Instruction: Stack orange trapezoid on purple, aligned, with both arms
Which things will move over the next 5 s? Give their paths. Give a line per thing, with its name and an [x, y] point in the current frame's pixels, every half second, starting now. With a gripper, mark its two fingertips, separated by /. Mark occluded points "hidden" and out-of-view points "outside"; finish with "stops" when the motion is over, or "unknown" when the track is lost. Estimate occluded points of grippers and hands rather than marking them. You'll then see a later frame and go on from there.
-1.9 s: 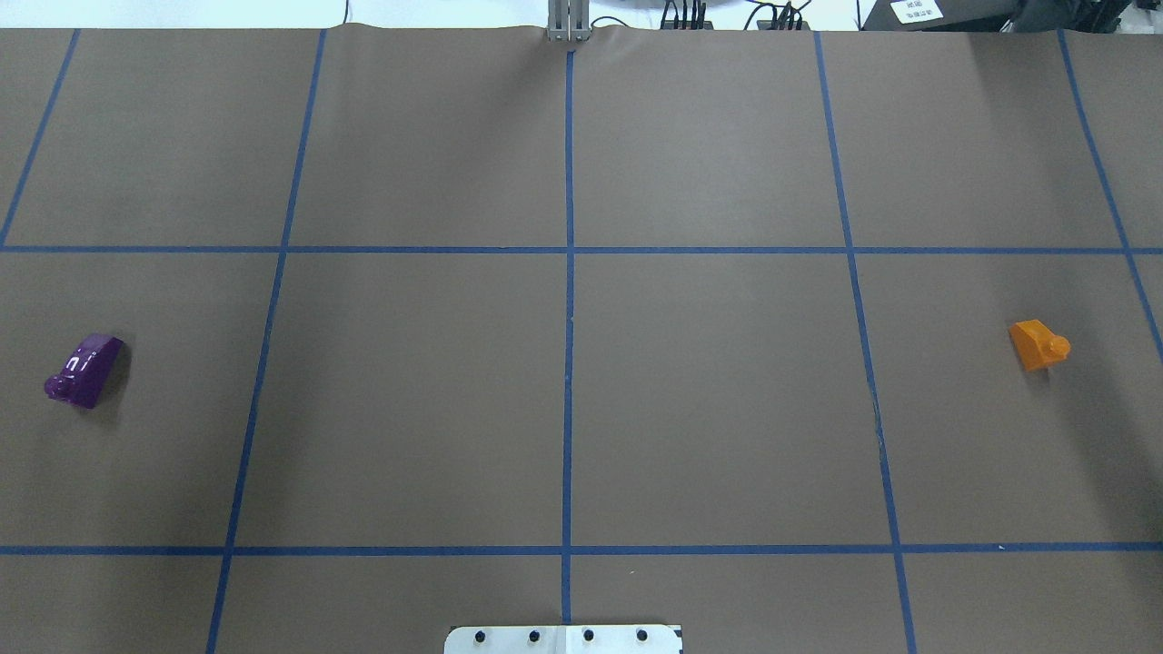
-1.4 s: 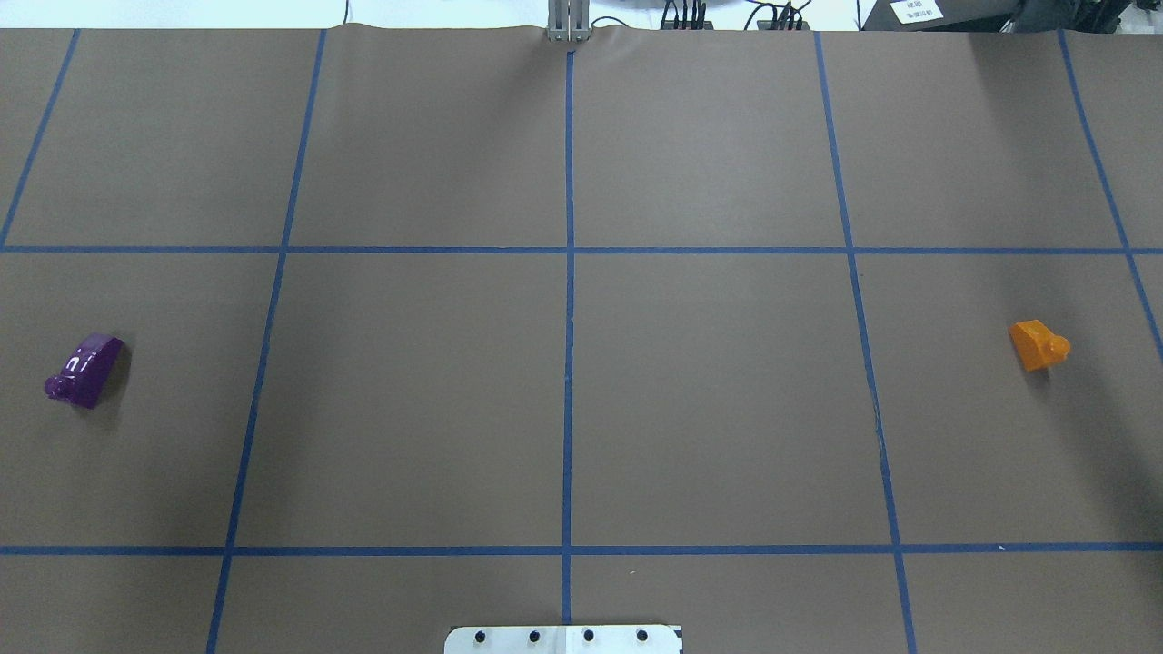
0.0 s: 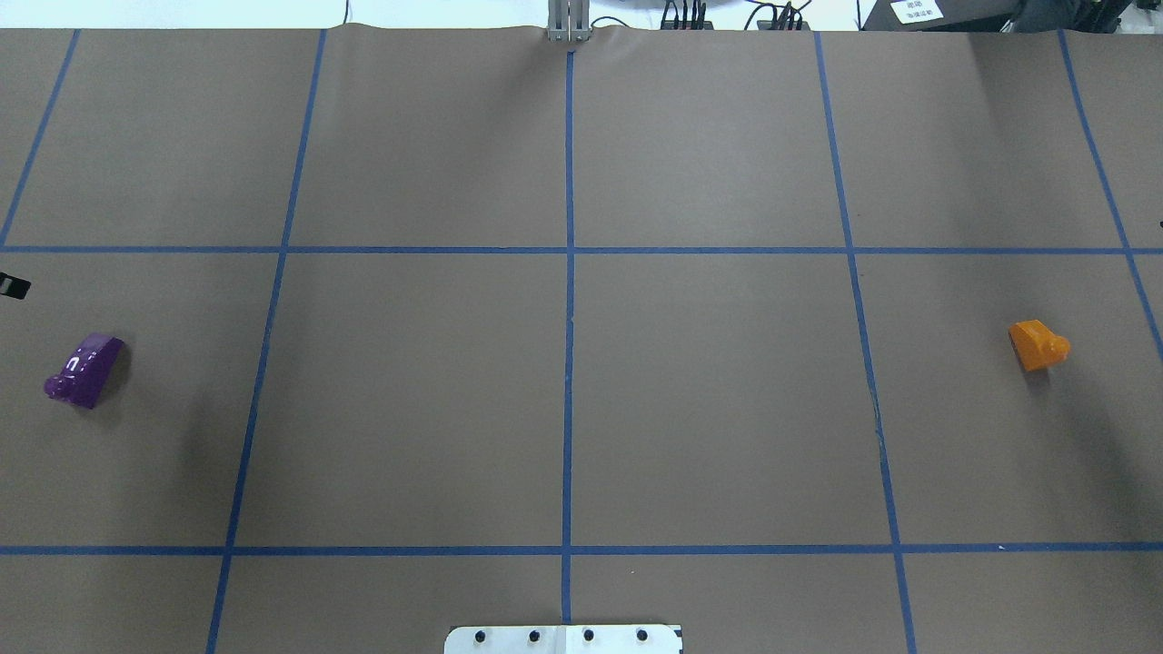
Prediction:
purple trapezoid block: [85, 371] [85, 371] [85, 371] [87, 371] [93, 369] [212, 343] [352, 344] [491, 357] [597, 360] [580, 342] [571, 346]
robot's left gripper: outside/[23, 290] [26, 326]/[84, 343] [54, 353]/[103, 368] [76, 369]/[105, 378] [87, 369]/[109, 376] [180, 335]/[204, 340] [445, 362]/[472, 362] [572, 380]/[598, 380] [589, 365]/[614, 364] [567, 341]/[592, 340] [560, 347]/[585, 346]
robot's right gripper: outside [1159, 238]/outside [1158, 241]/outside [1157, 242]/outside [1155, 243]/outside [1151, 245]/outside [1148, 245]/outside [1145, 245]/outside stops

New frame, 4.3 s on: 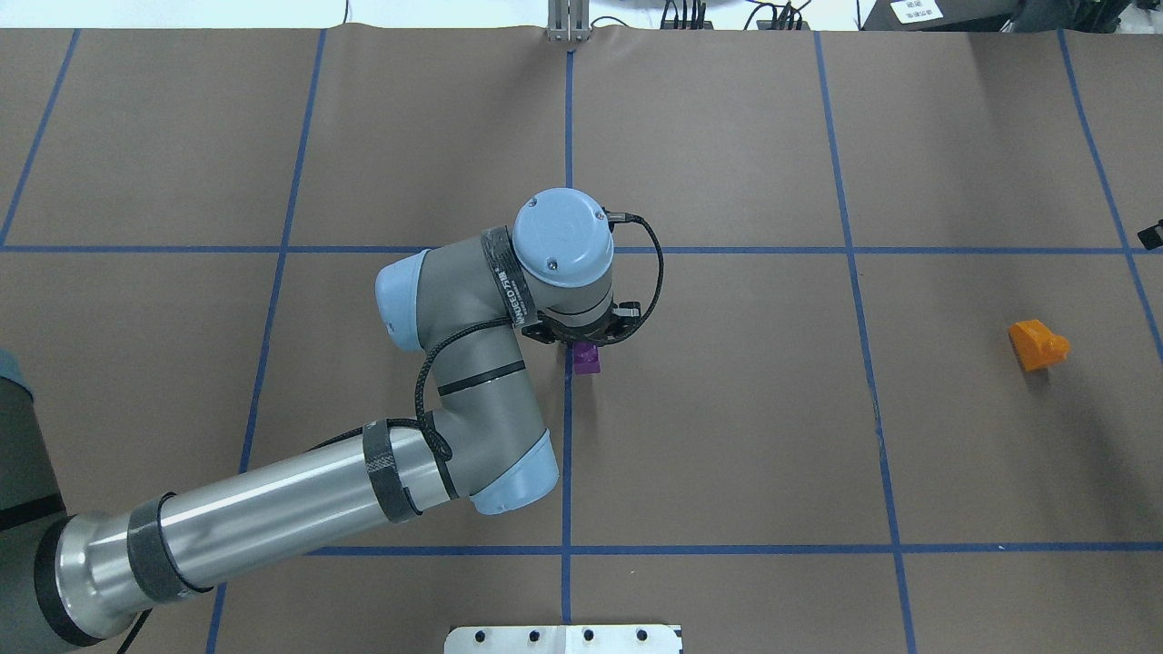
robot's left gripper: [575, 344]/[601, 342] [561, 346]/[586, 344] [561, 350]/[586, 349] [561, 351]/[586, 351] [556, 353]/[581, 353] [553, 356]/[583, 356] [542, 348]/[606, 349] [395, 324]/[472, 345] [155, 248]/[224, 290] [96, 230]/[162, 275] [94, 230]/[160, 275]
robot's right gripper: [1141, 243]/outside [1139, 242]/outside [1138, 241]/outside [1139, 241]/outside [1138, 241]/outside [1138, 241]/outside [1138, 242]/outside [1127, 252]/outside [1062, 305]/[1121, 288] [1025, 338]/[1082, 326] [1026, 345]/[1075, 336]

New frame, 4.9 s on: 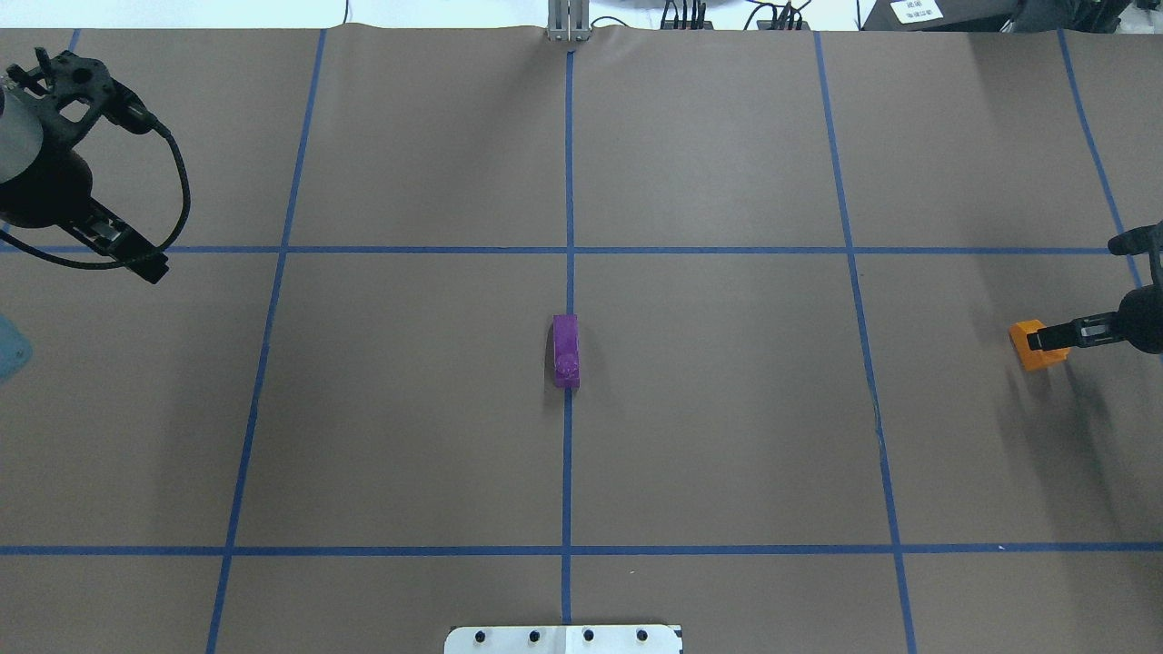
orange trapezoid block: [1038, 345] [1037, 345] [1032, 343] [960, 301] [887, 259] [783, 253] [652, 276] [581, 307] [566, 332] [567, 343] [567, 349]
robot's right gripper: [1026, 343]/[1079, 333] [1020, 351]/[1060, 343] [1018, 353]/[1046, 347] [992, 334]/[1014, 329] [896, 266]/[918, 261] [747, 249]/[773, 247] [617, 272]/[645, 273] [552, 312]/[579, 312] [553, 336]/[579, 335] [550, 349]/[576, 348] [549, 356]/[575, 355]

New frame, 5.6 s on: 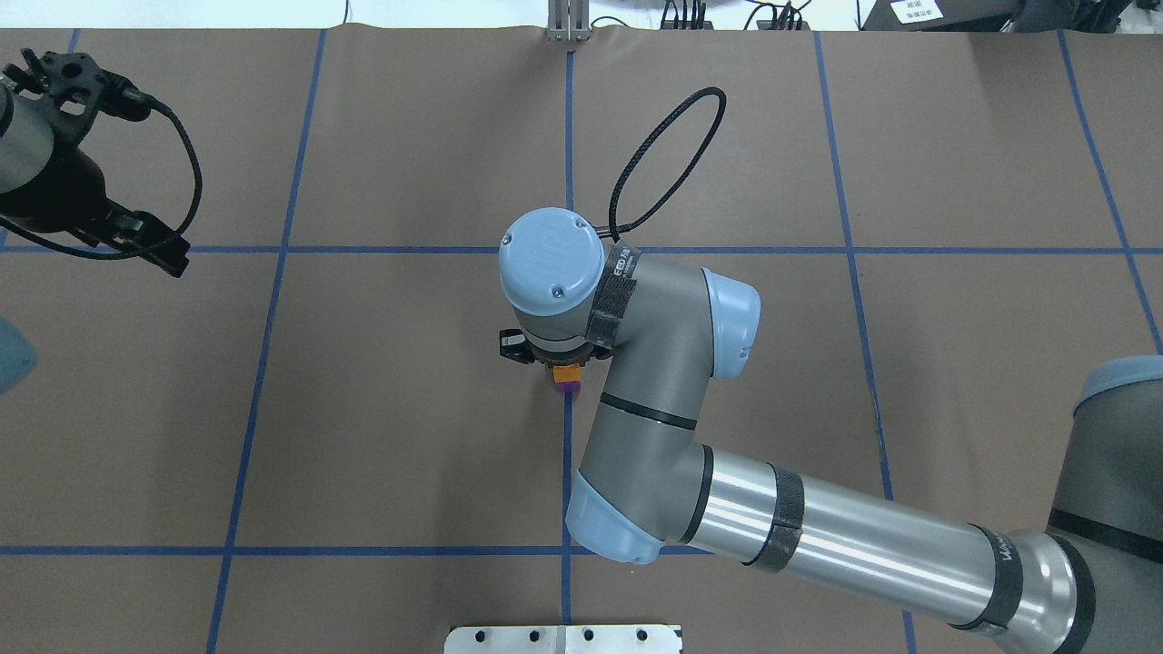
purple trapezoid block: [567, 354] [568, 355] [569, 356] [569, 357] [569, 359] [549, 362] stops
orange trapezoid block: [567, 354] [568, 356] [569, 358] [569, 359] [569, 361] [549, 360] [539, 350] [545, 352] stops
robot's right gripper: [550, 361]/[576, 360] [553, 362]/[579, 360] [553, 363]/[579, 361] [552, 367]/[578, 364] [552, 368]/[577, 366] [537, 367]/[585, 363] [520, 357]/[593, 351] [528, 351]/[600, 345] [536, 349]/[608, 343] [531, 336]/[603, 332] [552, 281]/[628, 281]

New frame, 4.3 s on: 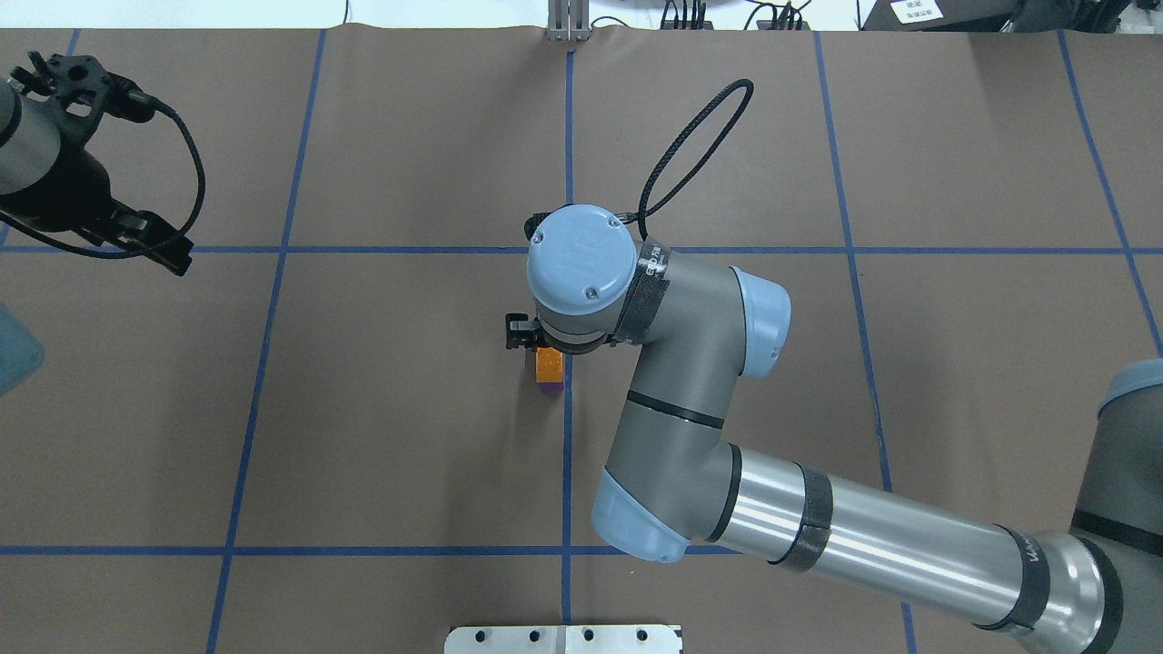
robot's left gripper: [110, 239]/[185, 268] [110, 240]/[185, 268] [70, 261]/[148, 287] outside/[47, 272] outside outside outside outside stops
robot's right gripper: [534, 345]/[606, 340] [529, 308]/[604, 306] [648, 234]/[722, 231] [846, 181]/[915, 168] [1076, 180]/[1141, 159] outside outside outside outside stops

